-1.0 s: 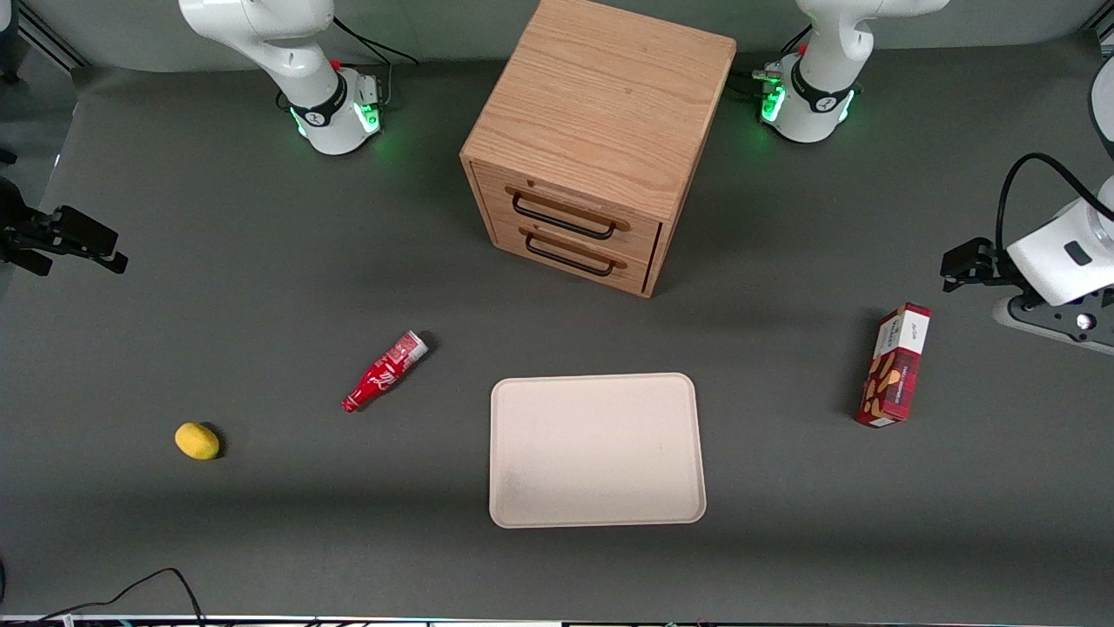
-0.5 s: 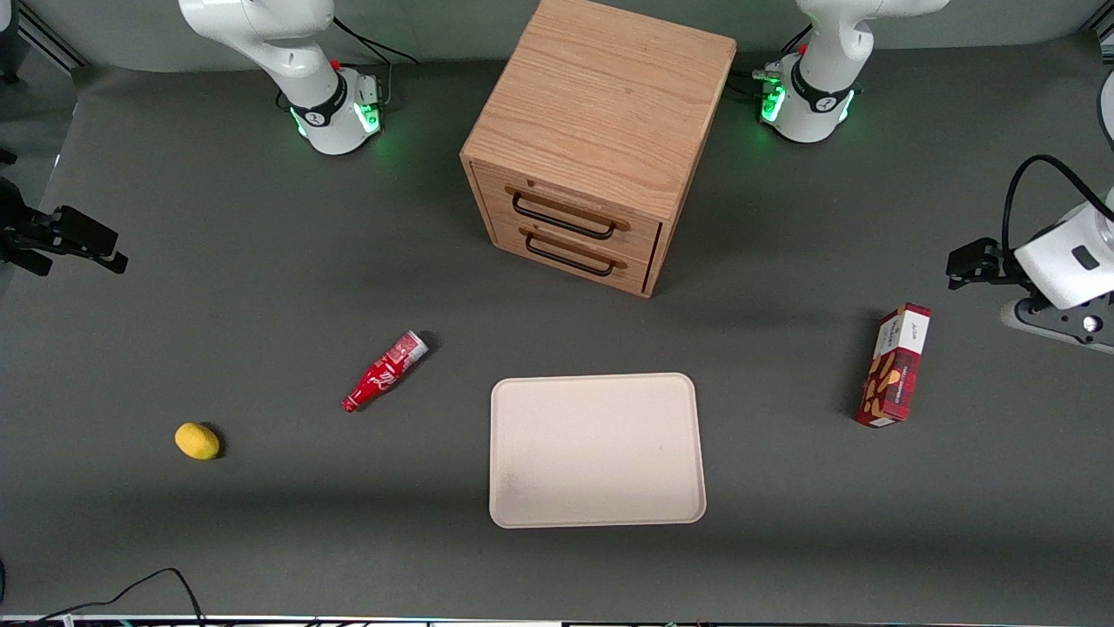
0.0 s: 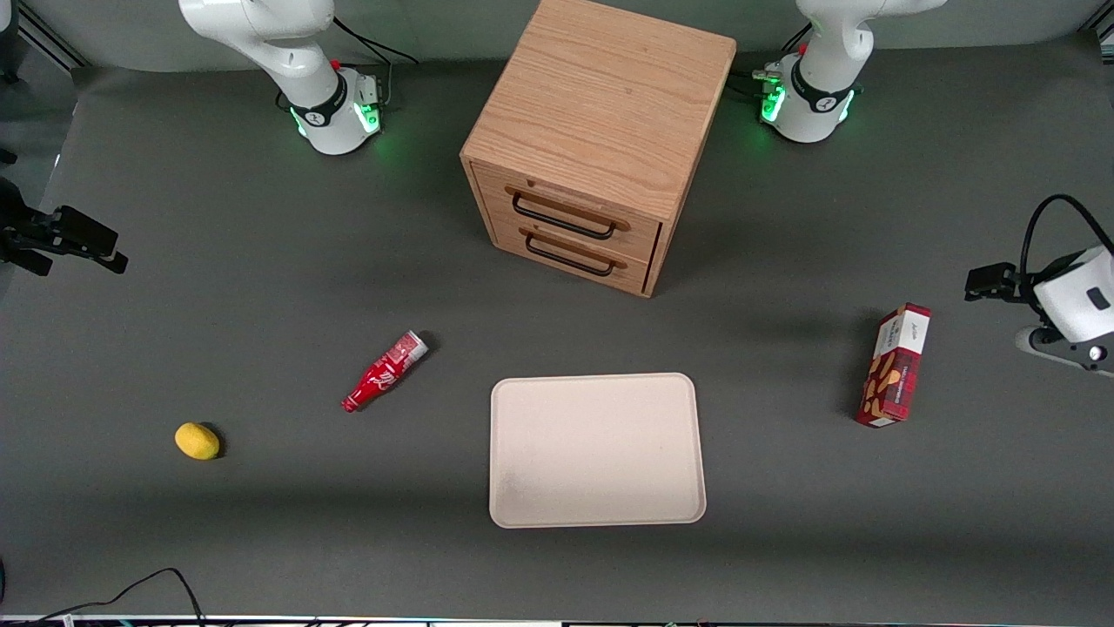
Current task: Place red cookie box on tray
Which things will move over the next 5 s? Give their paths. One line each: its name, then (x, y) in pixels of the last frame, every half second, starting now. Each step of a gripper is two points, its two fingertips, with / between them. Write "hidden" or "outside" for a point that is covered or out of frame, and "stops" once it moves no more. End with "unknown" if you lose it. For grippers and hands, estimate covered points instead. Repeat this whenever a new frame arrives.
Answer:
red cookie box: (893, 366) (893, 366) (893, 366) (893, 366) (897, 363) (902, 360) (957, 320) (1013, 276) (1006, 273) (858, 322) (745, 382)
gripper: (971, 295)/(1040, 315) (921, 335)/(976, 354) (892, 352)/(943, 371) (881, 357)/(930, 376) (886, 362)/(915, 373) (892, 362)/(909, 368) (948, 317)/(967, 326) (1011, 267)/(1035, 277) (999, 269)/(1023, 279) (843, 311)/(865, 318) (716, 387)/(736, 391)

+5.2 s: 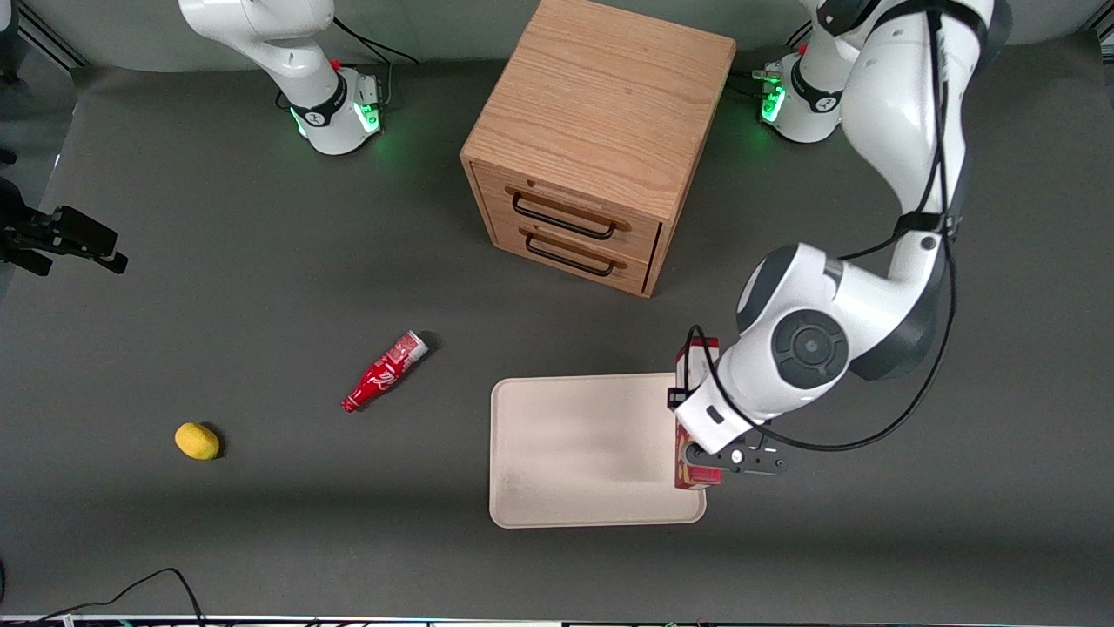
red cookie box: (700, 415) (691, 426) (683, 438) (675, 448) stops
gripper: (689, 414)/(708, 416) (671, 440)/(689, 441) (666, 451)/(683, 452) (656, 451)/(699, 453) (654, 447)/(705, 449) (679, 397)/(738, 401) (815, 358)/(883, 372) (935, 299)/(1007, 314) (961, 240)/(1036, 248) (948, 240)/(1025, 250) (956, 234)/(1033, 237)

